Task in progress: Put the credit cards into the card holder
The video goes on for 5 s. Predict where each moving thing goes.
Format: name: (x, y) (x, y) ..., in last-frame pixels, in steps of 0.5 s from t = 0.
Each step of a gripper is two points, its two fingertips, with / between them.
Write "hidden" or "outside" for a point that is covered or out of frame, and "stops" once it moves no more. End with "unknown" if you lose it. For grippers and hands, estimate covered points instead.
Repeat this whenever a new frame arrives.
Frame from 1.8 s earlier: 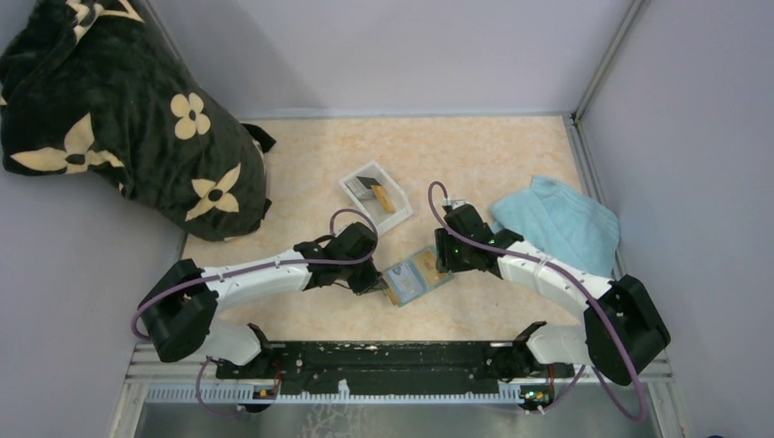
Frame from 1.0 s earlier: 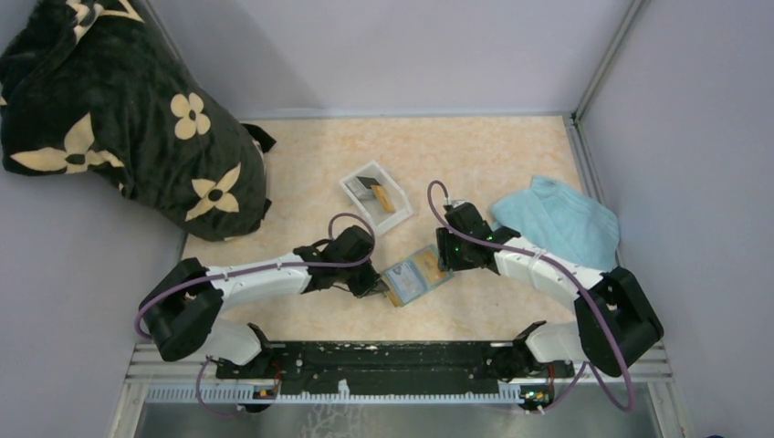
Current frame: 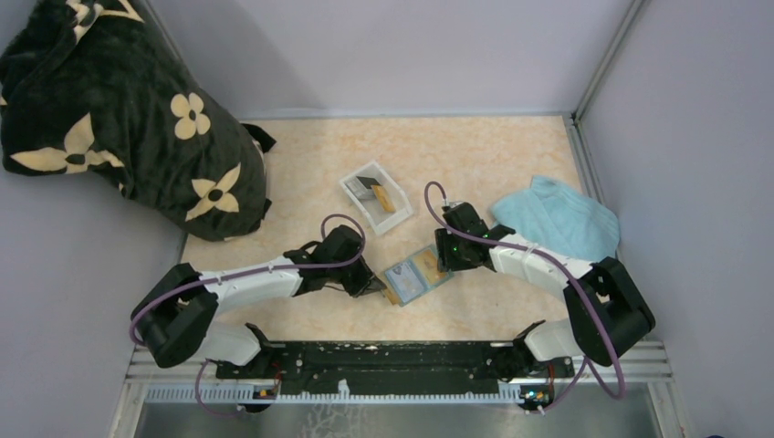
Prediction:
gold credit card: (388, 289) (388, 289) (388, 289) (390, 289) (393, 288) (393, 290) (394, 292) (395, 292) (398, 285) (406, 274) (414, 269)
robot's left gripper: (385, 286)/(385, 286) (384, 287)/(384, 287) (387, 286)/(387, 286) (387, 287)/(387, 287) (390, 285)/(390, 285) (390, 287)/(390, 287) (392, 290)/(392, 290) (392, 289)/(392, 289) (396, 283)/(396, 283) (408, 269)/(408, 269) (413, 264)/(413, 264)

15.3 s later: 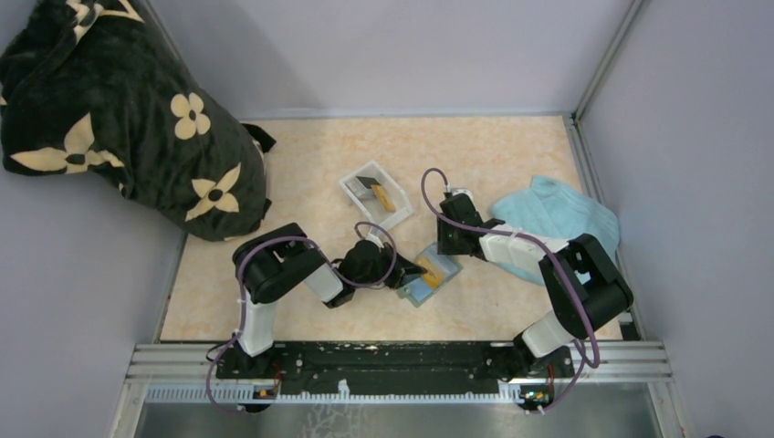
robot's right gripper: (439, 248)/(449, 248) (439, 248)/(449, 248) (439, 248)/(449, 248) (439, 248)/(449, 248) (435, 245)/(445, 245) (434, 245)/(444, 245) (434, 245)/(444, 245) (438, 251)/(448, 251) (445, 259)/(455, 259) (445, 263)/(455, 263) (443, 268)/(453, 268)

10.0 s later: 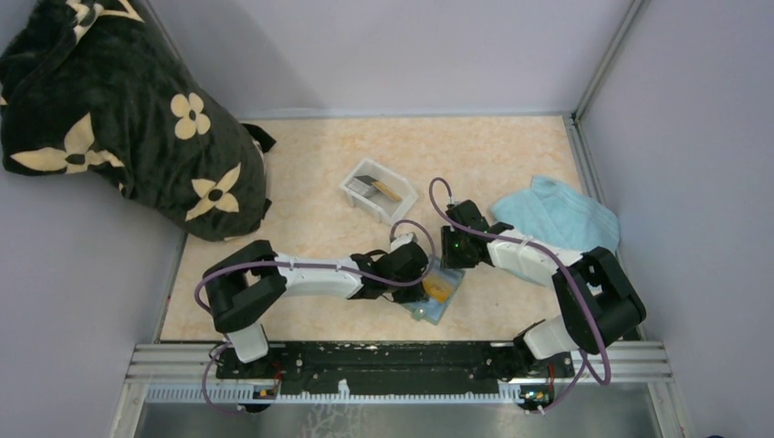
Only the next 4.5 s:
green card holder with blue sleeves: (433, 289) (433, 289) (433, 289) (433, 289) (433, 289) (433, 289) (433, 289) (430, 287) (411, 275) (393, 265)
gold credit card: (437, 287) (438, 287) (438, 287) hidden hidden (441, 283) (441, 283) (437, 280) (418, 268) (400, 259)
robot's left gripper: (426, 300)/(426, 300) (433, 301)/(433, 301) (433, 299)/(433, 299) (430, 297)/(430, 297) (430, 293)/(430, 293) (428, 288)/(428, 288) (425, 288)/(425, 288) (419, 283)/(419, 283) (402, 267)/(402, 267) (380, 261)/(380, 261)

